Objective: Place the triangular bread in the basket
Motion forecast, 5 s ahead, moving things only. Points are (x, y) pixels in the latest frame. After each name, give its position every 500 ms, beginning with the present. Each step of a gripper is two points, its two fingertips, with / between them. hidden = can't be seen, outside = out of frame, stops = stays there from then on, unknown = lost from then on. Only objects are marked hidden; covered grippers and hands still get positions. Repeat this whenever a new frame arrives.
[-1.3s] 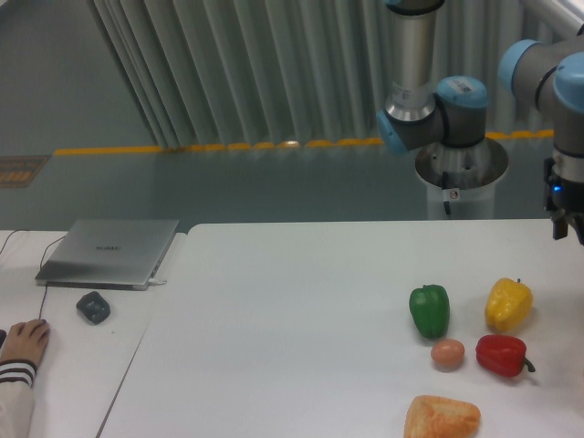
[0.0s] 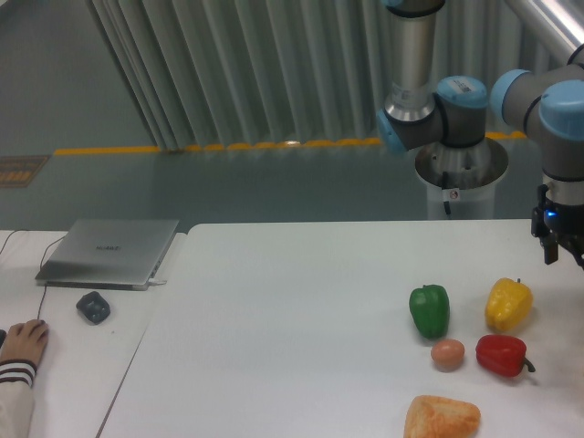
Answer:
triangular golden bread: (440, 419) (440, 419) (440, 419) (440, 419) (440, 419) (438, 419) (434, 419) (442, 408) (471, 373) (535, 329) (576, 319)
gripper: outside/(554, 263) outside/(537, 277) (523, 351)/(471, 327) (478, 393)/(427, 369) (460, 411)/(410, 390) (460, 418)/(409, 396) (454, 421)/(415, 403) (436, 410)/(431, 408) (469, 365)/(464, 363) (548, 310)/(544, 307) outside

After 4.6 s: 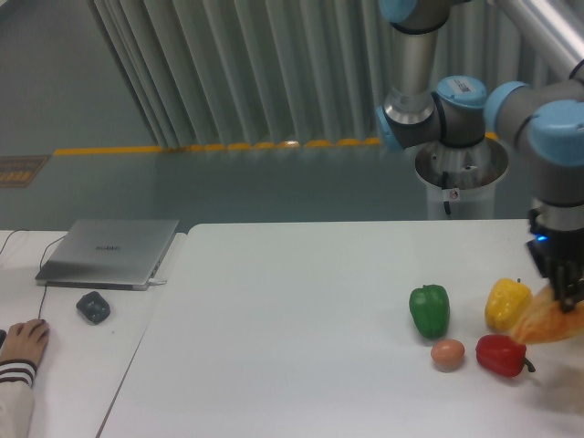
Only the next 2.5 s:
triangular golden bread: (550, 318) (582, 319) hidden hidden hidden hidden
gripper: (569, 305)/(565, 301) outside outside outside outside (579, 303)/(545, 266)

